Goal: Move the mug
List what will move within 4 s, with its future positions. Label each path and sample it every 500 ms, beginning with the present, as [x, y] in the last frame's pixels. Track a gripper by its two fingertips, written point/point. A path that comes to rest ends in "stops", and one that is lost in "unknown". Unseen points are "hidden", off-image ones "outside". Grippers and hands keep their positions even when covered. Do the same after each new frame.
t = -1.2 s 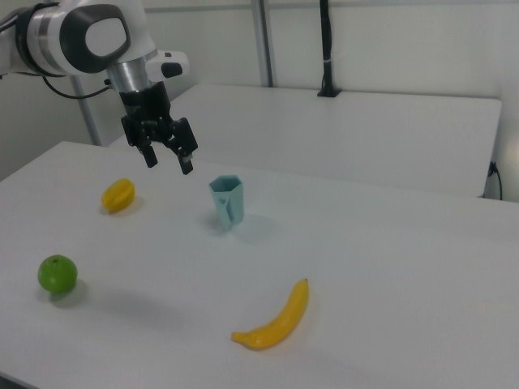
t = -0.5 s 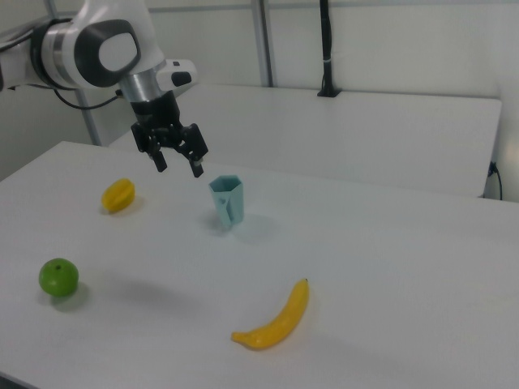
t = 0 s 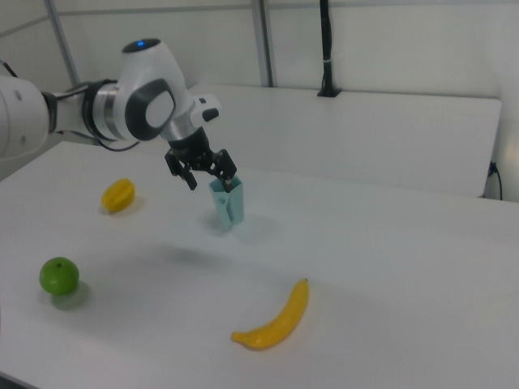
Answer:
light blue mug: [227, 201] [229, 199] [230, 197] [231, 196] [212, 215] [192, 234] [184, 243] [183, 246] [182, 250]
gripper: [229, 190]/[196, 188] [238, 210]/[208, 208] [237, 218]/[221, 218] [234, 213]/[226, 212] [211, 211]/[203, 210] [179, 253]/[171, 252] [180, 262]/[167, 258] [181, 244]/[150, 240] [171, 175]/[139, 172]

